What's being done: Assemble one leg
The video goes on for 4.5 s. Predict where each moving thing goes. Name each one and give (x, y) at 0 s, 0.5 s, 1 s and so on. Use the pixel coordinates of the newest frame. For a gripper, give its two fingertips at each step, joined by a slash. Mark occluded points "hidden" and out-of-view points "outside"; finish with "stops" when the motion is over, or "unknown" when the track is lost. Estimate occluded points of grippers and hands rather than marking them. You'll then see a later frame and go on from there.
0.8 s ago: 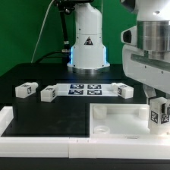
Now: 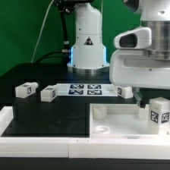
white square tabletop: (127, 124) (127, 124) (127, 124) (127, 124) (127, 124) (127, 124) (127, 124) (127, 123) (123, 120) (114, 115)
white table leg with tags: (160, 117) (160, 117) (160, 117) (160, 117) (160, 117) (160, 117) (160, 117) (159, 117) (152, 116) (135, 114)
gripper: (146, 108)/outside (144, 112)/outside (153, 110)/(167, 109) (153, 108)/(167, 112) (153, 106)/(168, 114) (143, 107)/outside (145, 111)/outside (151, 111)/outside (144, 107)/(158, 111) (131, 104)/(142, 111)

